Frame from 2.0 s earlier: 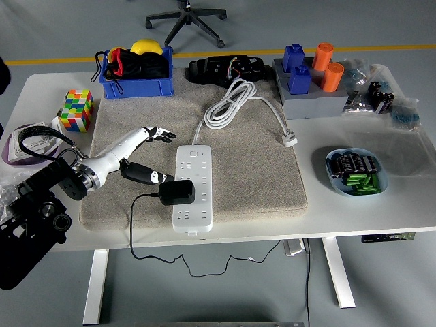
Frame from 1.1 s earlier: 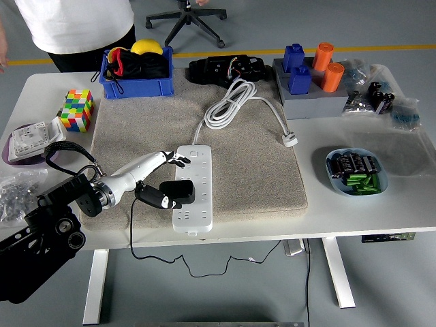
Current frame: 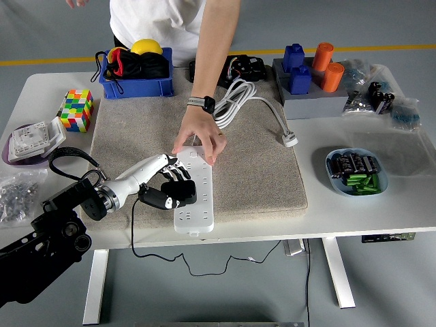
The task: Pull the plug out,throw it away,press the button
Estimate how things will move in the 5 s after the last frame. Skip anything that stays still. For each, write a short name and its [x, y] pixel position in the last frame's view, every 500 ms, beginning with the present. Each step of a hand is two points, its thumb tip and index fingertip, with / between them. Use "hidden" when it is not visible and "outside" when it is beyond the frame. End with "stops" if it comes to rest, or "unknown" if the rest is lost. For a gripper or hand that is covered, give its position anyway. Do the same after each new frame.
black power adapter plug: [178, 193] [179, 185] [154, 152] [142, 151] [137, 159] stops
white and black robot hand: [185, 203]/[189, 178] [185, 194]/[188, 169] [161, 159]/[160, 136] [149, 156]/[147, 135] [151, 161]/[147, 125] [178, 158]/[181, 114] [191, 157]/[197, 144] [192, 154]/[200, 151] [185, 155]/[195, 152] [185, 157]/[195, 155] [185, 147]/[194, 144]
human hand on the left: [87, 1]/[82, 6] [76, 20]/[68, 24] [88, 27]/[80, 31] [90, 31]/[82, 35] [95, 33]/[89, 37] [95, 33]/[90, 37] [97, 34]/[92, 39] [97, 36]/[92, 42] [98, 37]/[93, 42] stops
human hand with watch on the right: [174, 151]/[210, 163] [174, 150]/[210, 163] [176, 142]/[211, 162] [192, 134]/[208, 145] [192, 135]/[202, 144] [192, 135]/[200, 144] [193, 134]/[197, 143] [193, 134]/[200, 144] stops

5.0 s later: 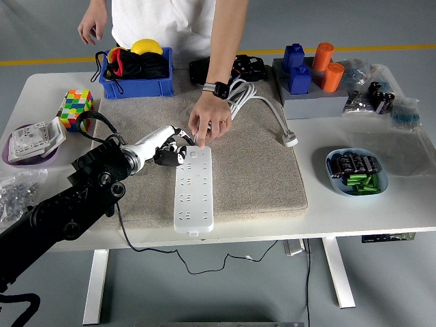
white and black robot hand: [185, 147]/[194, 144] [153, 112]/[161, 104] [126, 110]/[118, 89] [104, 97]/[84, 74] [89, 88]/[67, 67] [89, 79]/[66, 58] [91, 70]/[69, 47] [91, 68]/[70, 45] stops
human hand with watch on the right: [193, 134]/[201, 146] [193, 133]/[204, 145] [190, 55]/[194, 54] outside outside outside outside outside outside outside outside

